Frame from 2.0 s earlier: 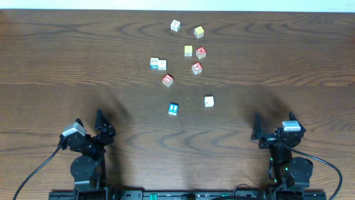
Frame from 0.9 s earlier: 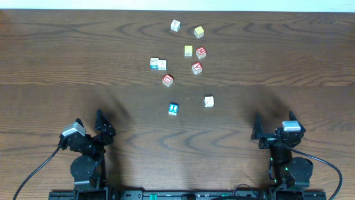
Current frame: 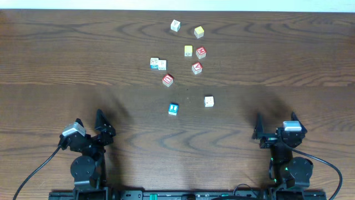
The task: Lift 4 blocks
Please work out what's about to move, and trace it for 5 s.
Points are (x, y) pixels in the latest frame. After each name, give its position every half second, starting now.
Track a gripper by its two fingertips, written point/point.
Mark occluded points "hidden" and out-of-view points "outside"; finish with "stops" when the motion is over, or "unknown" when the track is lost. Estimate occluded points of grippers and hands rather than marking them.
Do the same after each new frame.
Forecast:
robot's right gripper: (259, 113)/(291, 113) (260, 109)/(282, 110) (245, 104)/(269, 99) (236, 74)/(260, 77) (222, 95)/(247, 95) (213, 94)/(239, 90) (198, 101)/(218, 96) (198, 95)/(217, 96) (199, 99)/(217, 101) (201, 98)/(212, 99) (205, 100)/(210, 100)

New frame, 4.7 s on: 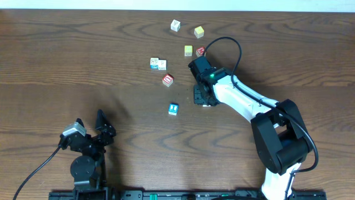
white block: (207, 101) hidden hidden hidden hidden hidden hidden hidden (195, 113) (195, 113) hidden
robot's right gripper: (203, 98)/(210, 98) (206, 102)/(212, 102) (200, 104)/(206, 104) (187, 116)/(193, 115) (191, 113)/(197, 113) (192, 111)/(198, 111) (190, 111)/(200, 111) (188, 112)/(204, 111) (183, 95)/(199, 91) (171, 97)/(189, 95) (166, 106)/(182, 106)

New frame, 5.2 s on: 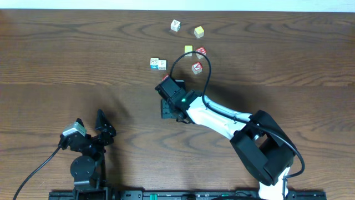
robot's right gripper: (164, 109)/(178, 109) (168, 108)/(176, 107) (170, 107)/(176, 106) (176, 110)/(181, 109) (180, 110)/(186, 109) (178, 110)/(189, 110) (175, 107)/(185, 106) (174, 101)/(186, 99) (197, 93)/(199, 93) (205, 105)/(205, 105) (196, 111)/(196, 111)

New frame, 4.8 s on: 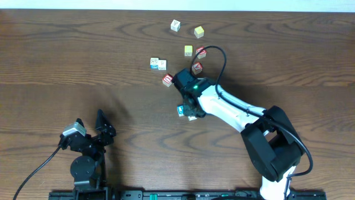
robot's right gripper: (198, 110)/(198, 110) (201, 111)/(202, 111) (196, 93)/(196, 93) (185, 96)/(185, 96) (182, 103)/(182, 103) (183, 105)/(183, 105) (181, 102)/(181, 102) (178, 106)/(178, 106) (181, 102)/(181, 102) (184, 105)/(184, 105) (185, 107)/(185, 107)

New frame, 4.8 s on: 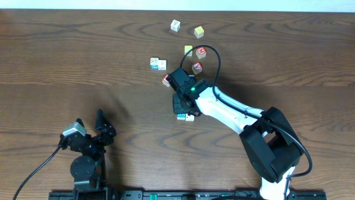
red letter block: (197, 68) (197, 68) (197, 68) hidden (197, 68) (198, 70) (200, 72) (212, 78) (218, 87) hidden hidden
robot's right gripper: (184, 106)/(184, 106) (184, 103)/(184, 103) (198, 93)/(202, 93) (186, 70)/(203, 65) (191, 62)/(206, 57) (194, 65)/(201, 62) (197, 67)/(202, 65) (210, 74)/(216, 73) (215, 80)/(221, 79) (222, 104)/(228, 104) (205, 109)/(210, 109)

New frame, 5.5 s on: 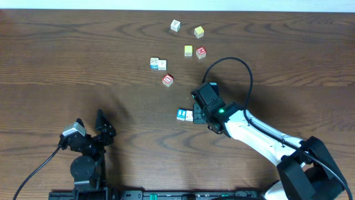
robot's right gripper: (199, 111)/(204, 111) (198, 112)/(203, 112) (197, 111)/(203, 111) (196, 111)/(204, 111) (196, 110)/(205, 110) (199, 107)/(204, 107) (214, 110)/(214, 110) (208, 115)/(208, 115) (207, 116)/(207, 116) stops

